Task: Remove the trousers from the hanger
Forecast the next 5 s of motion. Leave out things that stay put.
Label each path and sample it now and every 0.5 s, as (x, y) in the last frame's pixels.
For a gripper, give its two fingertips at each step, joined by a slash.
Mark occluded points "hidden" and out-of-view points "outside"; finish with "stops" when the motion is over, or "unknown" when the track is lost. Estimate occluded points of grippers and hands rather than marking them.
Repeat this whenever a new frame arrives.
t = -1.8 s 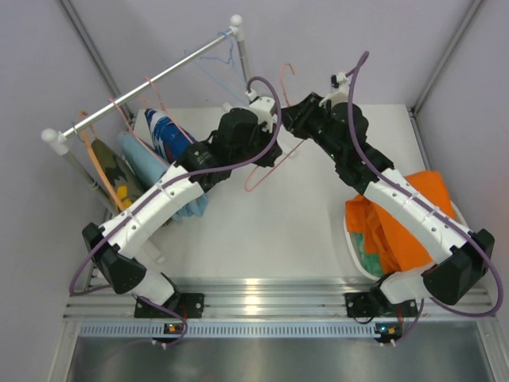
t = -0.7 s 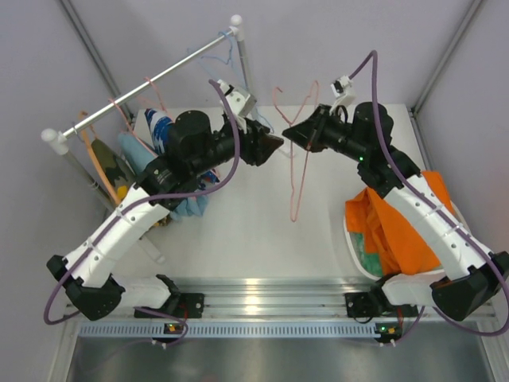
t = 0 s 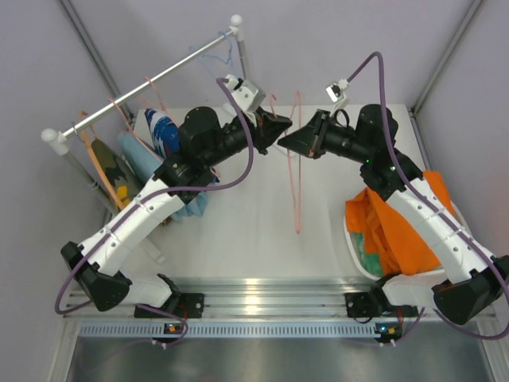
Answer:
pink wire hanger: (294, 155) (300, 150) (304, 149) (305, 154) (305, 151) (305, 141) (308, 136) (311, 130) (312, 124) (291, 118) (252, 125)
robot's left gripper: (291, 121)/(292, 122) (290, 109)/(291, 109) (300, 114)/(300, 114) (294, 124)/(304, 127) (278, 134)/(301, 139) (298, 158)/(314, 160) (316, 158)/(324, 158) (323, 153)/(324, 153) (324, 153)/(324, 153) (309, 147)/(310, 147) (269, 153)/(269, 153)
robot's right gripper: (279, 141)/(279, 141) (283, 147)/(289, 146) (297, 151)/(305, 149) (303, 154)/(303, 154) (305, 148)/(306, 148) (305, 136)/(305, 136) (309, 134)/(309, 134) (310, 125)/(310, 125) (313, 125)/(330, 127) (364, 139)/(391, 144) (359, 152)/(387, 158)

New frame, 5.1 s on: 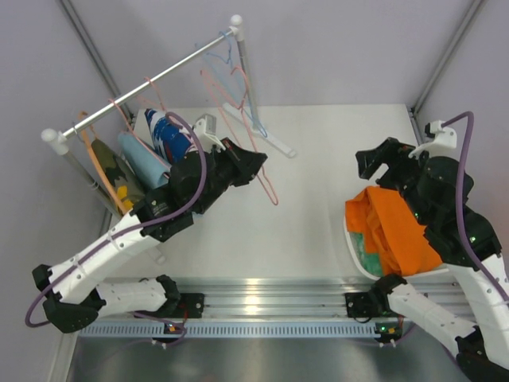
pink wire hanger: (241, 129) (222, 115) (215, 96) (216, 89) (215, 86) (222, 82) (228, 82) (237, 83) (232, 83) stops
robot's left gripper: (264, 155)/(264, 155) (245, 139)/(245, 139) (234, 114)/(235, 114) (235, 107)/(235, 107) (236, 106)/(236, 106) (242, 100)/(242, 99) (245, 101)/(246, 99) (233, 103)/(252, 91) (212, 126)/(237, 117) (175, 146)/(201, 134) (176, 147)/(199, 135)
robot's right gripper: (358, 152)/(386, 158) (352, 155)/(380, 160) (349, 155)/(377, 161) (347, 155)/(376, 161) (346, 155)/(375, 160) (348, 154)/(376, 160) (348, 152)/(377, 158) (350, 152)/(380, 158) (349, 156)/(379, 161) (346, 161)/(375, 166) (343, 161)/(372, 166)

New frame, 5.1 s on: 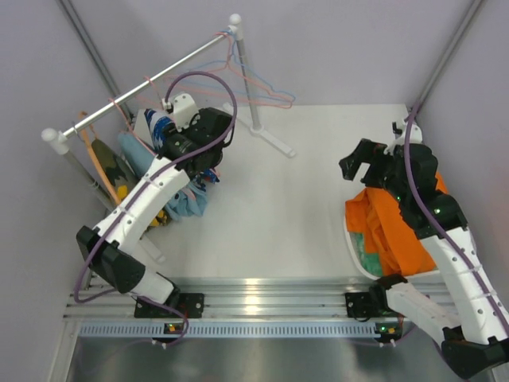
pink wire hanger: (177, 130) (177, 130) (177, 130) (179, 127) (186, 121) (196, 123) (205, 133) (214, 142) (226, 153) (260, 152) (292, 136)
blue patterned trousers: (180, 147) (180, 147) (180, 147) (181, 146) (189, 145) (201, 153) (213, 166) (226, 180) (238, 193) (270, 194) (299, 179)
robot's left gripper: (179, 147)/(199, 136) (178, 142)/(194, 132) (181, 145)/(193, 138) (185, 143)/(187, 142) (188, 137)/(188, 137) (203, 127)/(203, 127) (213, 136)/(214, 136) (213, 160)/(214, 160) (213, 177)/(214, 177) (255, 174)/(255, 175) (296, 151)/(297, 151)
robot's right gripper: (342, 161)/(371, 166) (340, 162)/(369, 167) (339, 162)/(368, 167) (339, 162)/(368, 167) (340, 162)/(368, 167) (339, 160)/(367, 165) (339, 159)/(367, 165) (344, 160)/(372, 165) (343, 162)/(371, 166) (340, 169)/(369, 161) (335, 164)/(364, 153)

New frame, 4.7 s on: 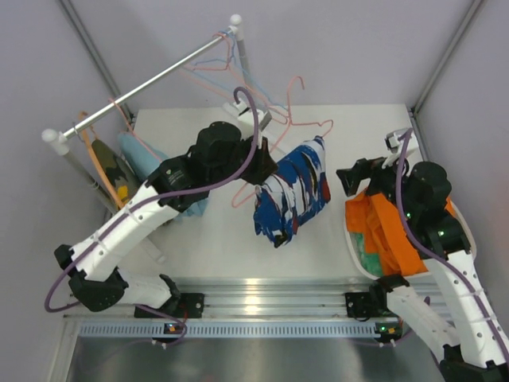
pink wire hanger: (283, 146) (299, 127) (315, 108) (314, 104) (313, 100) (313, 99) (313, 97) (315, 99) (317, 99) (311, 115) (303, 130)
blue patterned trousers: (293, 191) (305, 169) (317, 147) (316, 142) (314, 138) (313, 137) (312, 135) (318, 133) (324, 128) (333, 125) (351, 114)
robot's left gripper: (276, 166)/(276, 166) (305, 136)/(305, 136) (312, 125)/(313, 125) (313, 119)/(314, 119) (313, 118)/(314, 118) (313, 117)/(313, 117) (315, 117)/(315, 117) (312, 118)/(313, 118) (309, 118)/(309, 118) (305, 136)/(306, 136) (301, 154)/(302, 154)
robot's right gripper: (339, 169)/(368, 160) (330, 158)/(357, 147) (316, 158)/(342, 141) (310, 149)/(338, 134) (303, 144)/(328, 129) (310, 141)/(327, 130) (306, 141)/(326, 129) (319, 134)/(320, 133) (335, 117)/(336, 117) (342, 115)/(344, 115) (364, 91)/(366, 91)

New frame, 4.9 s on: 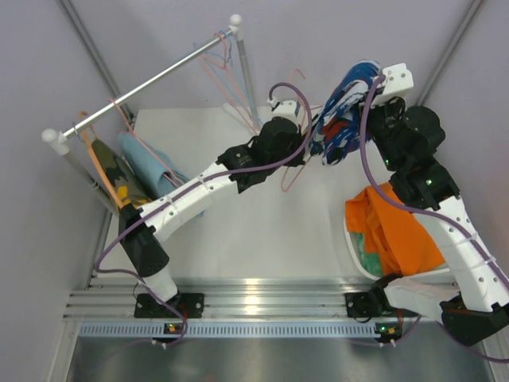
pink wire hanger: (304, 129) (298, 139) (275, 149) (239, 156) (204, 148) (203, 135) (202, 123) (198, 112) (192, 110) (202, 105) (210, 101)
blue patterned trousers: (345, 114) (392, 114) (407, 124) (400, 139) (398, 141) (394, 144) (391, 148) (388, 151) (377, 152) (374, 149) (385, 155)
robot's left gripper: (302, 150)/(302, 150) (288, 161)/(288, 161) (261, 185)/(262, 185) (226, 181)/(227, 181) (189, 169)/(190, 169) (177, 165)/(177, 165) (200, 144)/(200, 144) (196, 133)/(197, 133) (193, 128)/(193, 128) (203, 127)/(203, 127) (214, 119)/(214, 119)
robot's right gripper: (359, 94)/(361, 93) (416, 89)/(419, 89) (437, 102)/(440, 103) (426, 114)/(428, 114) (423, 116)/(425, 116) (418, 120)/(420, 120) (412, 127)/(414, 127) (411, 128)/(412, 129) (397, 125)/(399, 125) (398, 118)/(400, 118) (408, 126)/(410, 126)

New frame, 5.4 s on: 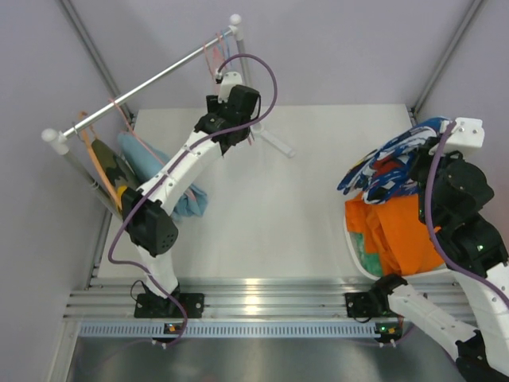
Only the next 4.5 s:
blue patterned trousers: (395, 162) (441, 183) (466, 208) (466, 232) (455, 234) (421, 219) (407, 215) (402, 216) (396, 216) (388, 215)
robot's left gripper: (213, 121)/(231, 119) (201, 119)/(233, 117) (197, 122)/(230, 120) (199, 125)/(232, 123) (199, 126)/(231, 124) (199, 129)/(231, 127) (200, 130)/(232, 129) (202, 130)/(234, 130) (200, 119)/(233, 116) (203, 117)/(236, 114)
robot's right gripper: (425, 142)/(427, 142) (491, 145)/(494, 146) (507, 183)/outside (507, 207)/outside outside (436, 199)/(438, 199) (381, 187)/(406, 175) (380, 157)/(419, 152) (379, 173)/(403, 179) (369, 175)/(390, 182)

